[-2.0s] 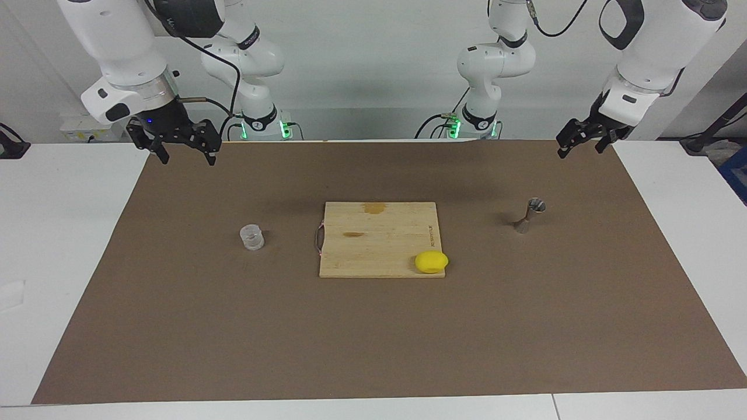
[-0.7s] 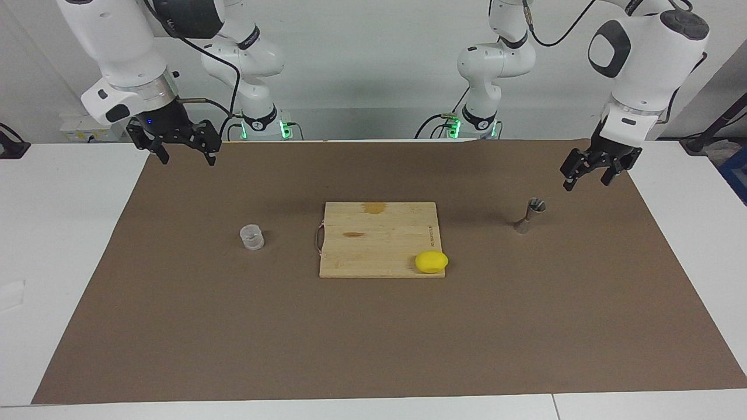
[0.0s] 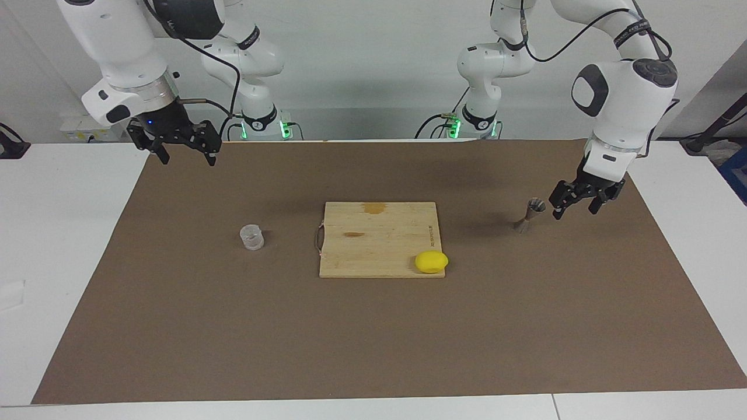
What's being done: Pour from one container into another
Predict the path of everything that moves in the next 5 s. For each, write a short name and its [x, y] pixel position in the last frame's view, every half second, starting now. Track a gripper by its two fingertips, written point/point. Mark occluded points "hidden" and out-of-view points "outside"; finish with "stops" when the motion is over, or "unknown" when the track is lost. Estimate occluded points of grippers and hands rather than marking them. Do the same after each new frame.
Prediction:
robot's left gripper: [559, 216]/[592, 211] [535, 199]/[568, 195] [526, 189]/[558, 194] [539, 188]/[564, 208] [557, 188]/[575, 218] [561, 187]/[575, 219] [546, 187]/[557, 217] [541, 190]/[552, 218] [538, 190]/[550, 217] [531, 190]/[542, 218] [531, 192]/[540, 217]

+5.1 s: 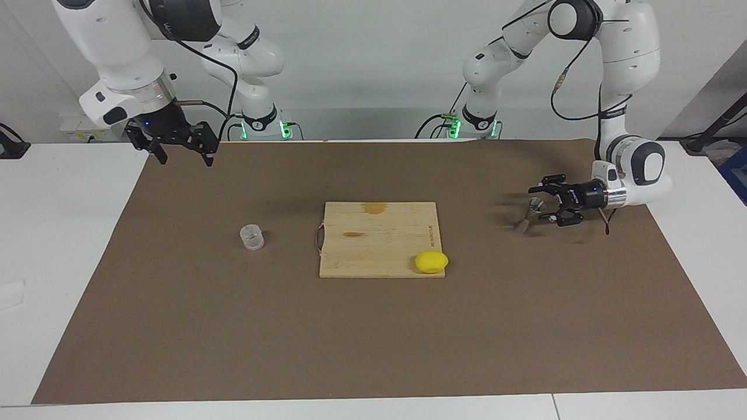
metal jigger: [530, 216] [530, 216] [530, 216] [530, 218] [527, 218] [511, 215] [476, 209] [423, 203] [380, 206] [354, 210] [354, 222]
robot's left gripper: [530, 192]/[540, 217] [531, 195]/[540, 217] [531, 199]/[540, 217] [531, 203]/[539, 217] [531, 203]/[538, 217] [521, 200]/[528, 215] [481, 187]/[485, 203] [428, 183]/[429, 200] [381, 187]/[383, 205] [347, 192]/[350, 209] [348, 203]/[352, 217]
robot's right gripper: [167, 160]/[209, 162] [166, 160]/[209, 162] [166, 160]/[209, 162] [166, 160]/[209, 162] [166, 160]/[209, 162] [166, 160]/[209, 162] [163, 159]/[205, 162] [165, 159]/[202, 170] [199, 179]/[217, 202] [210, 209]/[213, 238] [225, 227]/[224, 256]

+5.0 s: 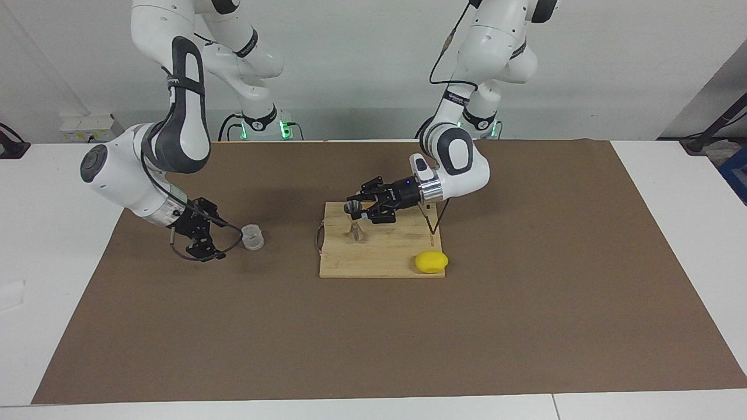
small clear plastic cup: [252, 237] [252, 237] [252, 237] [252, 237] [252, 237] [252, 237] [252, 238] [254, 237] [283, 229] [313, 220] [324, 214]
robot's left gripper: [348, 203]/[352, 216] [343, 202]/[347, 215] [343, 204]/[347, 217] [342, 204]/[346, 218] [344, 206]/[349, 220] [346, 207]/[351, 222] [351, 207]/[361, 232] [352, 207]/[361, 232] [357, 209]/[367, 234] [369, 207]/[379, 232] [395, 203]/[406, 228]
robot's right gripper: [225, 227]/[223, 256] [233, 228]/[233, 255] [242, 226]/[241, 253] [248, 225]/[248, 251] [250, 227]/[250, 248] [251, 229]/[251, 247] [252, 231]/[251, 245] [251, 229]/[250, 244] [284, 221]/[283, 237] [320, 208]/[321, 223] [325, 202]/[329, 217]

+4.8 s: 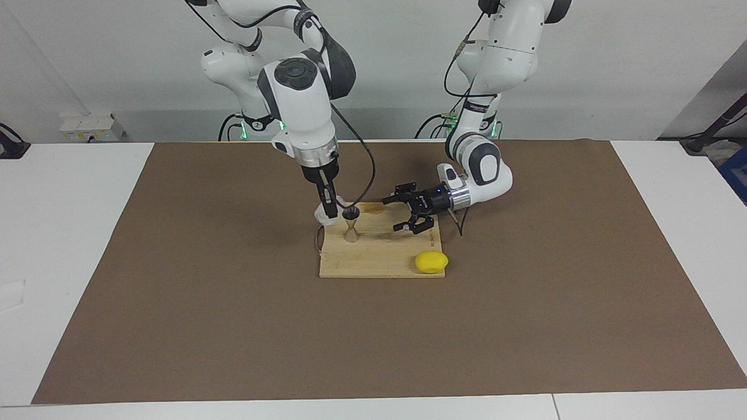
robot's left gripper: [383, 204]/[394, 229] [422, 202]/[432, 226] [476, 194]/[486, 216] [541, 183]/[550, 206] [574, 174]/[580, 200] [568, 181]/[573, 210] [547, 185]/[560, 215] [525, 188]/[549, 213] [518, 177]/[553, 187] [543, 185]/[576, 180] [558, 187]/[590, 180]

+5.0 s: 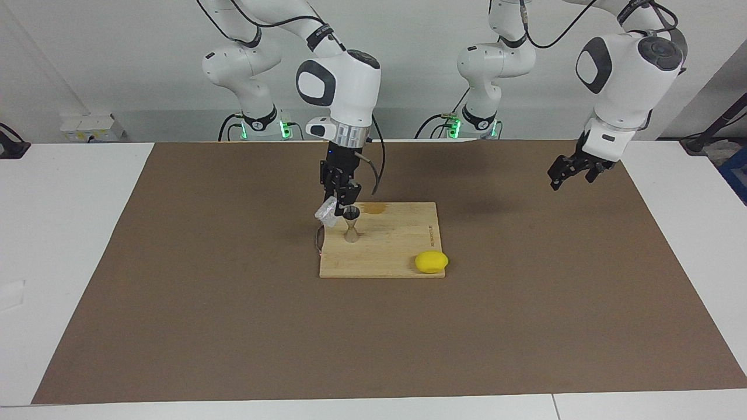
small clear plastic cup: [328, 212] [320, 215] [310, 219] [288, 229] [266, 238] [253, 239] stops
robot's left gripper: [556, 187]/[588, 180] [554, 187]/[586, 179] [560, 186]/[591, 178] [557, 185]/[590, 177] [549, 173]/[585, 169] [549, 180]/[584, 175] stops
robot's right gripper: [328, 205]/[338, 215] [323, 206]/[329, 217] [313, 209]/[314, 223] [289, 220]/[289, 235] [268, 233]/[267, 248] [250, 231]/[249, 246] [245, 223]/[243, 251] [233, 207]/[239, 231] [227, 196]/[255, 207] [206, 186]/[243, 191] [178, 173]/[218, 178]

